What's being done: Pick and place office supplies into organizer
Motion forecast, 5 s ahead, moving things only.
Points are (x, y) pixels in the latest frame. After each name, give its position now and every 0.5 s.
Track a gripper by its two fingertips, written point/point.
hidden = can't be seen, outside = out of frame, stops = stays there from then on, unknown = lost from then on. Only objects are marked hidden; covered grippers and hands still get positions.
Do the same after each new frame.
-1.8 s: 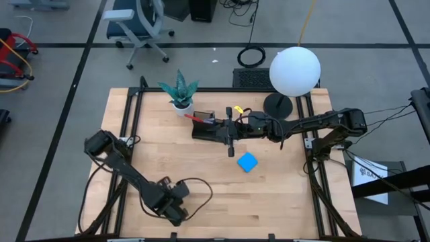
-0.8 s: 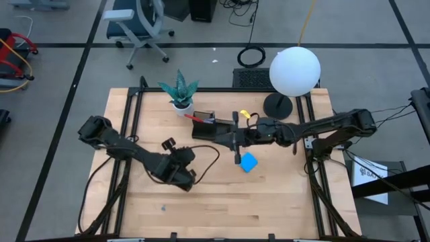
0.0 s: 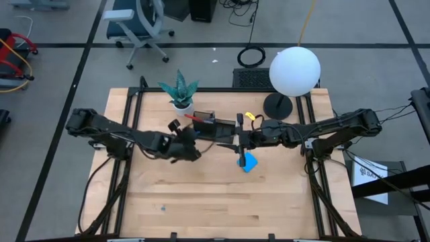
robot's left gripper: (196, 133)/(197, 134) (202, 137)/(203, 138) (201, 131)/(201, 132) (201, 127)/(201, 128) (202, 127)/(203, 128) (202, 128)/(203, 132) (202, 128)/(204, 136) (203, 129)/(206, 139) (202, 126)/(206, 138) (200, 125)/(204, 136) (203, 129)/(206, 141)

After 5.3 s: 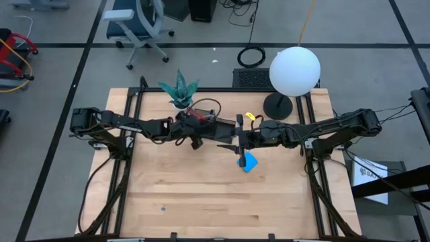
robot's left gripper: (198, 122)/(204, 133) (201, 124)/(206, 134) (202, 130)/(205, 142) (191, 141)/(193, 153) (187, 155)/(187, 168) (185, 162)/(185, 176) (176, 177)/(175, 191) (167, 188)/(167, 202) (166, 193)/(170, 204) (179, 205)/(180, 217) (170, 200)/(177, 209)

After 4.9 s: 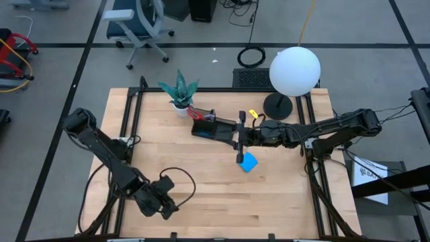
robot's left gripper: (173, 201)/(178, 210) (158, 198)/(168, 206) (154, 204)/(166, 210) (152, 207)/(164, 212) (152, 204)/(164, 209) (157, 208)/(168, 213) (155, 217)/(165, 226) (160, 215)/(169, 225) (159, 216)/(169, 224) (153, 218)/(164, 225) (151, 221)/(163, 226)

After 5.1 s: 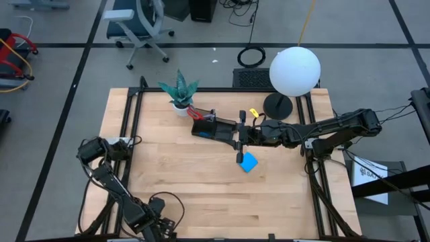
robot's left gripper: (152, 221)/(163, 226) (154, 219)/(166, 224) (154, 219)/(165, 225) (154, 219)/(165, 226) (154, 219)/(165, 226) (155, 218)/(166, 225) (155, 218)/(166, 224) (155, 217)/(165, 224) (158, 219)/(163, 222) (161, 219)/(163, 221) (162, 218)/(164, 220)

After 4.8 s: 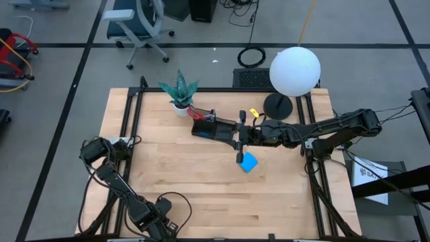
robot's left gripper: (161, 219)/(163, 220) (166, 213)/(168, 215) (173, 207)/(174, 209) (183, 195)/(185, 197) (191, 179)/(192, 181) (195, 160)/(197, 162) (195, 147)/(197, 150) (196, 137)/(198, 139) (200, 132)/(202, 134) (203, 125)/(204, 127) (203, 121)/(204, 123)
robot's right gripper: (217, 137)/(217, 132) (217, 137)/(217, 132) (217, 137)/(217, 132) (216, 136)/(217, 131) (216, 137)/(217, 132) (217, 142)/(217, 137) (217, 148)/(218, 143) (222, 169)/(222, 163) (224, 169)/(223, 163) (225, 159)/(224, 153) (226, 144)/(226, 138)

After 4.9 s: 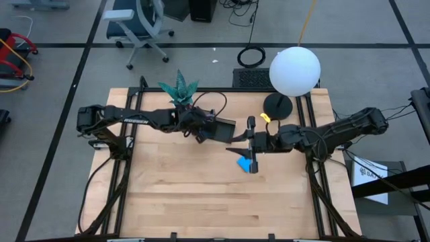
robot's left gripper: (202, 122)/(204, 124) (203, 121)/(204, 123) (201, 121)/(204, 125) (202, 122)/(205, 127) (206, 131)/(208, 136) (212, 134)/(214, 138) (206, 133)/(207, 138) (197, 127)/(198, 133) (189, 123)/(191, 129) stops

